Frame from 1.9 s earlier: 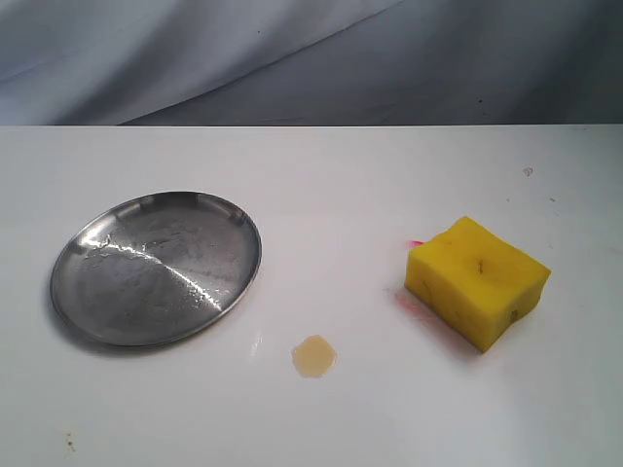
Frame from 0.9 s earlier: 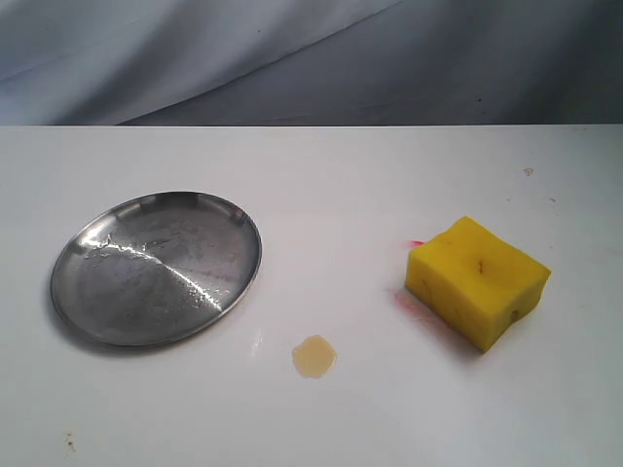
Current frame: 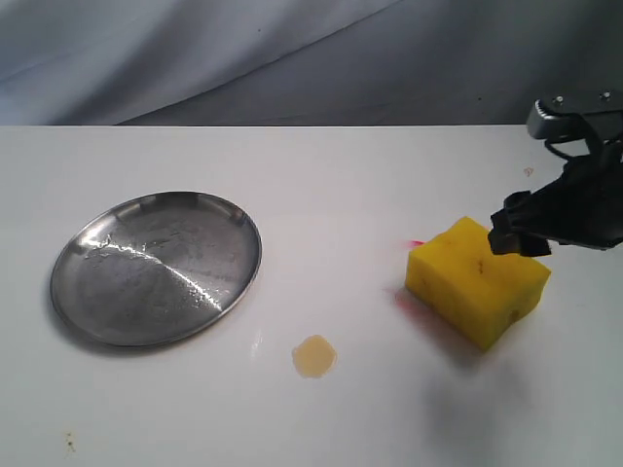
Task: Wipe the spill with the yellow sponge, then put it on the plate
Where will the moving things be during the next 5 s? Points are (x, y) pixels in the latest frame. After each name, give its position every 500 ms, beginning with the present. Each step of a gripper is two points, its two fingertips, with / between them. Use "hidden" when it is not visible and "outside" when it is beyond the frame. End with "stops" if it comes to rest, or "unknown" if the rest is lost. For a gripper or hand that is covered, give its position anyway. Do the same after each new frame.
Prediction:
yellow sponge: (477, 281) (476, 281) (480, 288) (397, 327) (304, 367) (369, 353) (312, 390) (356, 369) (434, 330) (348, 380) (324, 357)
robot's right gripper: (490, 235)/(549, 227) (470, 261)/(534, 248) (488, 274)/(499, 272) (390, 301)/(400, 297) (302, 357)/(311, 350) (406, 311)/(413, 306) (291, 402)/(298, 395) (346, 312)/(353, 309) (437, 314)/(443, 310) (325, 372)/(332, 366) (327, 320)/(333, 316)

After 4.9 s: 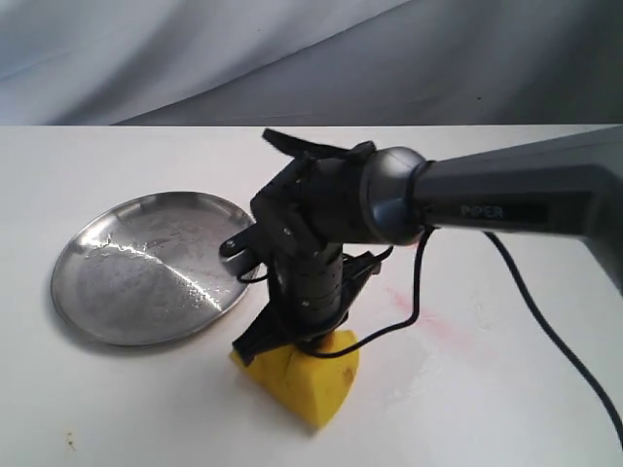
yellow sponge: (298, 367) (427, 317) (371, 374) (312, 336) (328, 353) (312, 380) (238, 279) (190, 225) (179, 239) (184, 259) (185, 264)
robot's right gripper: (304, 341)/(311, 336) (430, 297)/(436, 294) (391, 358)/(396, 352) (327, 302)/(333, 298) (414, 289)/(419, 285) (313, 354)/(318, 348) (240, 252)/(246, 246) (192, 196)/(198, 193) (172, 210)/(206, 202) (170, 213)/(208, 203) (186, 200)/(186, 200)

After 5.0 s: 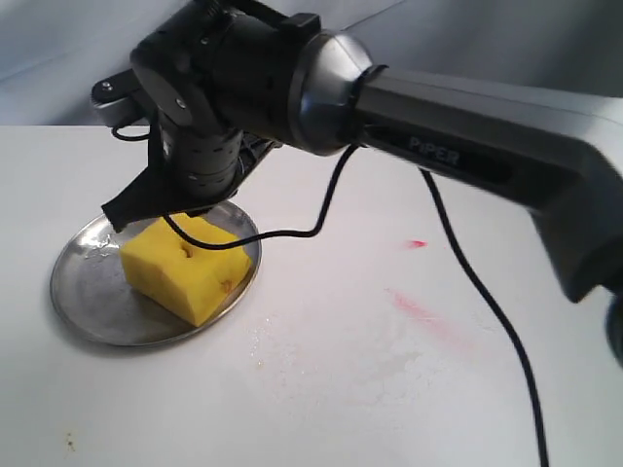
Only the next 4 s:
robot's right gripper: (186, 200)/(186, 200) (249, 254)/(249, 254) (378, 237)/(378, 237) outside outside outside stops

